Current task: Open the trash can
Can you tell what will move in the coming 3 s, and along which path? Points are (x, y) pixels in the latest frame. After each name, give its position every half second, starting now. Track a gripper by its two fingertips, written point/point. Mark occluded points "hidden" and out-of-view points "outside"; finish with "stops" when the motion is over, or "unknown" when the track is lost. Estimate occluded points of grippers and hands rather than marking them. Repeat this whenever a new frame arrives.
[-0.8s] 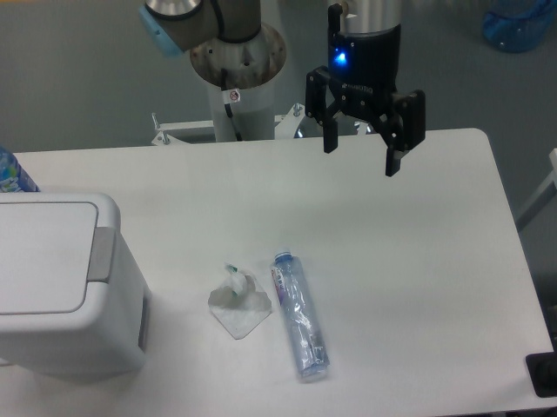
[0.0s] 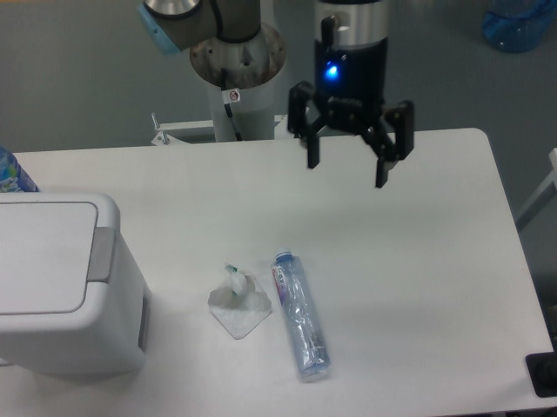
gripper: (387, 177)/(324, 160) (315, 218)/(247, 207) (247, 234)/(177, 229) (194, 266)/(124, 257) (180, 272)/(113, 262) (174, 271)/(107, 261) (172, 277)/(101, 264)

